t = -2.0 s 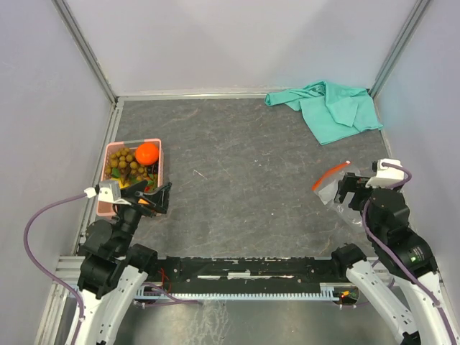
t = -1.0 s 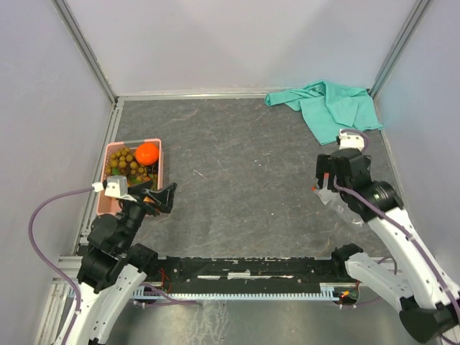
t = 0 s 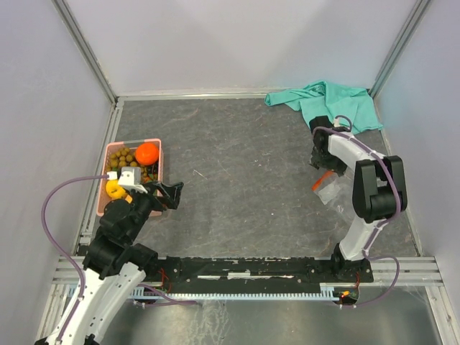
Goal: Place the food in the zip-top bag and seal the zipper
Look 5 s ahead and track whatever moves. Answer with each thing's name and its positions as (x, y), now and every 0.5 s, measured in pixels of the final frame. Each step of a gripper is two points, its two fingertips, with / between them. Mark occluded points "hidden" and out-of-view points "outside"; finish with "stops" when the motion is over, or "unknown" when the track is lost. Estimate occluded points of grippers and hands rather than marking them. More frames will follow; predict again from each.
clear zip-top bag with orange zipper: (345, 194) (344, 195) (315, 191) (265, 183) (238, 188) (235, 189) (233, 190) (230, 190) (229, 189) (232, 178) (234, 179)
robot's left gripper: (159, 181)/(181, 181) (162, 181)/(184, 181) (176, 181)/(195, 178) (195, 183)/(210, 177) (203, 181)/(212, 174) (212, 183)/(216, 180) (217, 185)/(217, 185) (215, 185)/(215, 185) (214, 184)/(214, 184) (207, 184)/(207, 184) (207, 179)/(210, 178)
robot's right gripper: (321, 168)/(340, 175) (328, 176)/(328, 176) (288, 168)/(288, 168) (242, 175)/(242, 175) (223, 183)/(223, 183) (217, 186)/(217, 186) (219, 186)/(219, 186) (225, 187)/(232, 183) (232, 184)/(233, 183) (255, 161)/(255, 161) (249, 168)/(249, 168)

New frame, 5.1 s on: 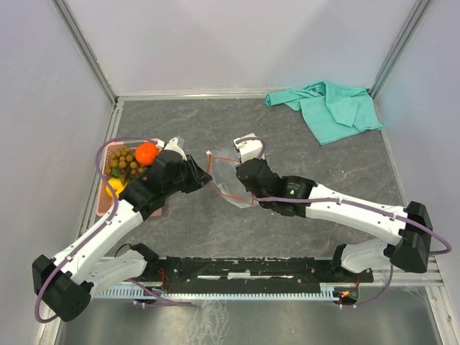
clear zip-top bag with orange zipper: (234, 179) (234, 180) (233, 180) (233, 180) (233, 178) (240, 178) (249, 179) (257, 180) stops
robot's left gripper: (207, 178)/(211, 177) (209, 179)/(216, 176) (218, 186)/(219, 185) (221, 183)/(221, 183) (217, 183)/(217, 183) (209, 185)/(209, 185) (202, 180)/(216, 178) (172, 174)/(196, 167) (140, 172)/(161, 157) (134, 164)/(151, 149) (138, 162)/(153, 147)
robot's right gripper: (249, 168)/(249, 168) (241, 173)/(241, 173) (237, 173)/(237, 173) (233, 177)/(240, 174) (246, 172)/(246, 172) (261, 162)/(261, 162) (264, 164)/(264, 164) (273, 174)/(273, 174) stops

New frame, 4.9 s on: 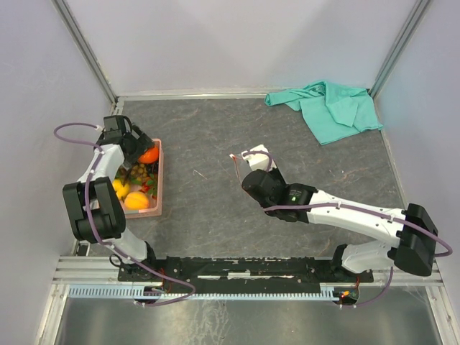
clear zip-top bag with orange zipper: (258, 181) (256, 182) (255, 181) (253, 181) (251, 180) (251, 180) (252, 180) (252, 178) (252, 173) stops
orange persimmon: (147, 153) (148, 153) (148, 152) (150, 152) (152, 151) (154, 150) (155, 147) (180, 147) (218, 163) (222, 162) (227, 175)
robot's left gripper: (137, 162)/(152, 147) (141, 160)/(153, 147) (141, 158)/(152, 147) (144, 157)/(154, 147) (146, 156)/(157, 146) (148, 155)/(159, 145) (146, 153)/(157, 143) (169, 151)/(181, 143) (208, 166)/(219, 159) (213, 166)/(224, 158) (220, 177)/(233, 169)
robot's right gripper: (272, 173)/(272, 173) (270, 174)/(270, 174) (268, 174)/(268, 174) (266, 175)/(266, 175) (263, 176)/(263, 176) (264, 176)/(264, 176) (264, 176)/(264, 176) (263, 173)/(263, 173) (260, 170)/(260, 170) (256, 171)/(256, 171) (254, 171)/(254, 171)

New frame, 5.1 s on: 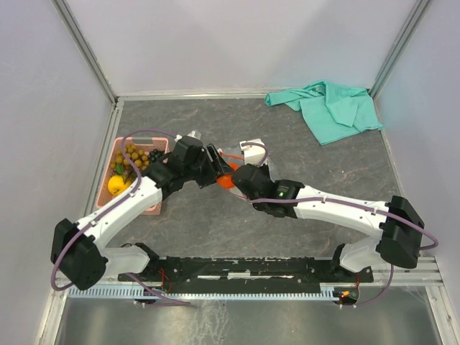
clear zip-top bag with orange zipper: (249, 174) (259, 172) (257, 175) (254, 180) (254, 176) (253, 175) (251, 168) (248, 160) (255, 156) (263, 153) (271, 156)
orange persimmon: (228, 176) (234, 175) (234, 176) (254, 186) hidden hidden hidden (243, 166) (257, 165) (270, 168) (277, 170)
robot's left gripper: (219, 178)/(232, 170) (226, 176)/(240, 169) (225, 177)/(240, 170) (226, 178)/(243, 170) (224, 176)/(240, 168) (231, 175)/(231, 175) (241, 157)/(241, 157) (245, 145)/(245, 145) (241, 135)/(241, 135) (245, 143)/(245, 143) (224, 141)/(246, 140)
robot's right gripper: (253, 170)/(253, 170) (249, 171)/(249, 171) (251, 173)/(251, 173) (252, 173)/(252, 173) (254, 171)/(254, 171) (257, 171)/(257, 171) (265, 152)/(273, 150) (256, 143)/(262, 141) (274, 124)/(274, 124) (287, 132)/(287, 132) (291, 135)/(291, 135)

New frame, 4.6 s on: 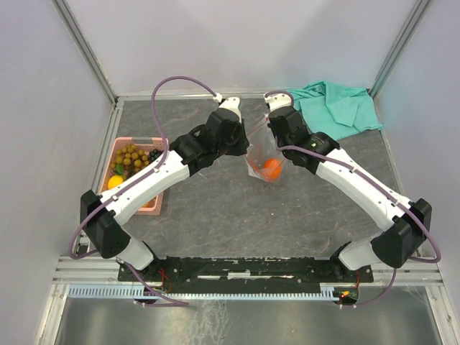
clear zip-top bag with orange zipper: (264, 152) (272, 157) (280, 161) (281, 162) (281, 162) (281, 162) (281, 163) (274, 165) (267, 167) (263, 169) (260, 172)
orange persimmon: (272, 169) (278, 170) (284, 172) (285, 172) (285, 172) (285, 172) (284, 172) (282, 172) (279, 172) (276, 175) (273, 180)
yellow-orange peach: (137, 198) (137, 198) (137, 198) (137, 198) (138, 199) (140, 199) (142, 189) (172, 171) (203, 153) (221, 152) (225, 161)
robot's left gripper: (245, 143)/(248, 143) (214, 144)/(236, 140) (148, 177)/(167, 163) (127, 199)/(144, 182) (126, 204)/(143, 188) (130, 206)/(145, 192) (128, 194)/(143, 178) (143, 167)/(158, 153) (193, 144)/(208, 138) (227, 151)/(241, 149) (224, 160)/(241, 156)
robot's right gripper: (287, 134)/(287, 134) (293, 135)/(293, 135) (294, 140)/(294, 140) (292, 142)/(292, 142) (291, 143)/(291, 143) (291, 143)/(291, 143) (292, 144)/(292, 144) (282, 146)/(282, 146) (263, 149)/(263, 149) (253, 150)/(253, 150) (250, 155)/(250, 155)

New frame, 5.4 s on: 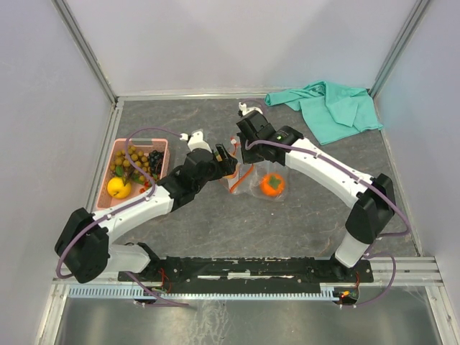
clear zip-top bag with orange zipper: (258, 175) (258, 176) (256, 177) (250, 179) (249, 179) (248, 179) (248, 180) (247, 178) (249, 169) (253, 165) (258, 167)
orange persimmon: (272, 185) (271, 185) (270, 186) (263, 191) (260, 192) (260, 192) (261, 192) (260, 192) (252, 187) (247, 189) (253, 189)
yellow-orange peach: (227, 167) (230, 171) (232, 174) (227, 169) (226, 168) (228, 172) (230, 177) (232, 179) (240, 172) (250, 168) (258, 167)
robot's left gripper: (217, 165)/(235, 160) (217, 161)/(234, 158) (224, 170)/(241, 172) (216, 166)/(234, 165) (215, 166)/(234, 163) (213, 168)/(234, 164) (206, 169)/(228, 164) (212, 180)/(218, 178) (222, 176)/(222, 176) (236, 160)/(236, 160) (236, 159)/(236, 159)
robot's right gripper: (246, 158)/(246, 158) (243, 158)/(243, 158) (241, 161)/(241, 161) (236, 161)/(236, 161) (237, 160)/(237, 160) (238, 160)/(238, 160) (240, 161)/(240, 161) (240, 161)/(240, 161) (249, 160)/(249, 160) (271, 151)/(271, 151) (278, 154)/(278, 154)

